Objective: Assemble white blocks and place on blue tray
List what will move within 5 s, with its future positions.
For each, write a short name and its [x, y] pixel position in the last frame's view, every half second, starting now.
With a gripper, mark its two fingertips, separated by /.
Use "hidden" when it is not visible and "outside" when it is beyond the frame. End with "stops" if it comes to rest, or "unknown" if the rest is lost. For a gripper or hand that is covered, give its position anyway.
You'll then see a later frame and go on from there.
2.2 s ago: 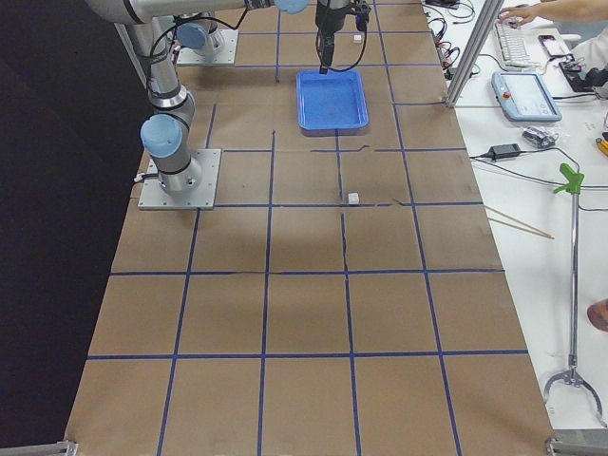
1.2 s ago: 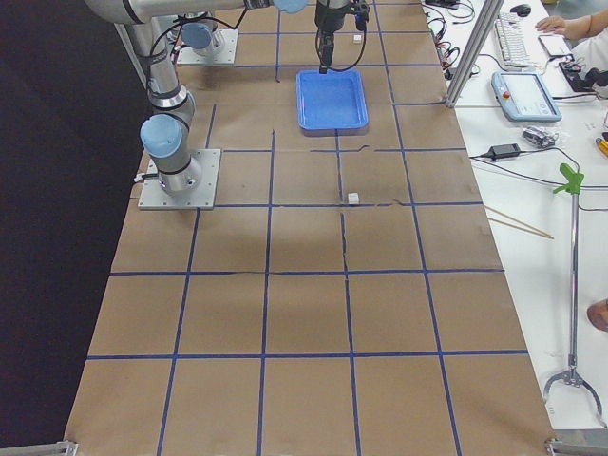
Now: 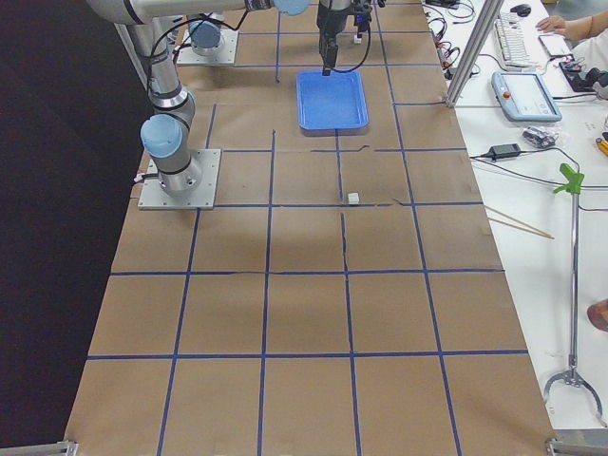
white block: [357, 38] hidden hidden hidden hidden hidden [328, 95] stops
right gripper: [326, 76]/[329, 66] [340, 99]/[327, 88] [354, 121]/[325, 109] [360, 131]/[326, 119] [361, 137]/[328, 126] [363, 152]/[332, 145] [364, 167]/[337, 164] [365, 179]/[339, 178] [364, 190]/[341, 190] [363, 199]/[343, 199] [361, 199]/[345, 199]
left gripper: [359, 38]/[361, 30] outside outside outside outside outside [323, 94]/[333, 94] [322, 93]/[335, 92] [320, 91]/[338, 90] [314, 81]/[336, 79] [298, 46]/[319, 45]

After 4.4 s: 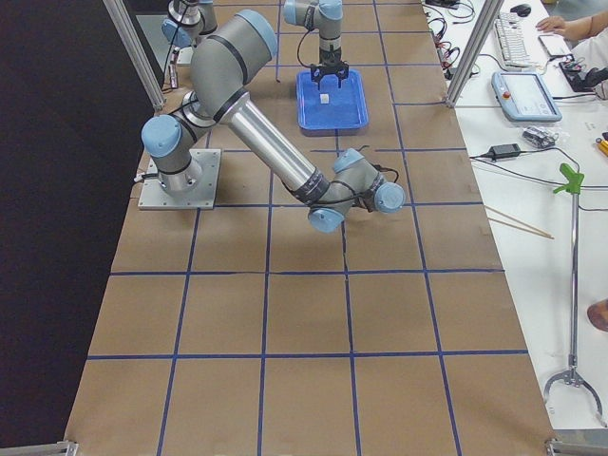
right gripper: [364, 199]/[342, 199] [362, 199]/[344, 199] [360, 199]/[347, 199] [355, 180]/[345, 179] [348, 150]/[339, 147] [335, 121]/[332, 116] [329, 110]/[327, 103] [326, 109]/[325, 101] stops
left gripper: [318, 89]/[340, 87] [302, 54]/[323, 54] [286, 19]/[305, 20] outside outside outside outside outside outside outside outside

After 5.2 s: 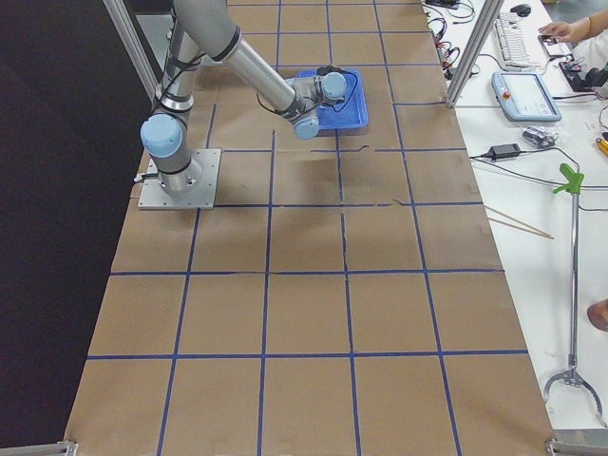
right gripper: [324, 108]/[324, 100] [324, 108]/[324, 100] [324, 108]/[324, 100] [324, 108]/[324, 100] [324, 108]/[324, 100] [324, 108]/[324, 100] [324, 107]/[324, 96] [325, 102]/[325, 89] [330, 86]/[330, 73] [329, 79]/[330, 67] [324, 79]/[326, 67]

